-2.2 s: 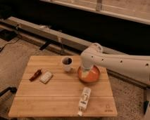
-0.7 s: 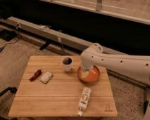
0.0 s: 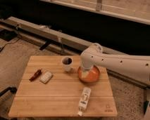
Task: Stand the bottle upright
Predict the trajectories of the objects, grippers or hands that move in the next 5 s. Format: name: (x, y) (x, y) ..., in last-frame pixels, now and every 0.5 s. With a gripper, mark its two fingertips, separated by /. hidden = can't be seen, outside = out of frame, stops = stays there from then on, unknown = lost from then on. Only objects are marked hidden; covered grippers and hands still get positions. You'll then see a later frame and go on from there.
robot's right gripper: (83, 67)/(84, 79) (83, 67)/(84, 79) (84, 66)/(85, 78) (84, 74)/(87, 87) (86, 83)/(91, 97) (83, 89)/(91, 102) (79, 92)/(88, 104) (75, 97)/(86, 106) (76, 97)/(88, 106) (78, 98)/(90, 107) (77, 99)/(88, 108)

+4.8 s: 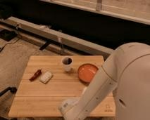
clear plastic bottle with white label: (85, 100) (85, 100) hidden hidden hidden hidden hidden (80, 99) (79, 96) hidden hidden
robot's right gripper: (78, 99)/(89, 107) (76, 98)/(87, 107) (73, 95)/(84, 104) (71, 94)/(82, 102) (73, 95)/(84, 103) (73, 97)/(84, 105) (73, 97)/(84, 105) (77, 98)/(80, 101) (79, 96)/(80, 97) (82, 86)/(83, 87) (82, 83)/(82, 84)

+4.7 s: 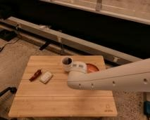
clear plastic bottle with white label: hidden hidden (79, 84) (77, 84) (76, 85) (76, 86) (76, 86) (77, 85) (77, 84) (76, 84) (75, 85)
robot's right gripper: (82, 84)/(83, 85) (81, 82)/(82, 83) (80, 82)/(80, 83) (78, 83)/(78, 84) (76, 84)/(76, 85) (75, 85)/(75, 86) (75, 85)/(75, 86) (77, 83)/(77, 84) (78, 83)/(78, 84) (77, 83)/(77, 84) (75, 84)/(76, 85)

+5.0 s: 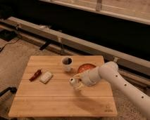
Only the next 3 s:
robot's right gripper: (75, 84)/(76, 85) (75, 84)/(75, 85) (75, 84)/(75, 85) (75, 85)/(75, 86) (74, 84)/(74, 86) (72, 79)/(75, 93) (72, 78)/(75, 95)

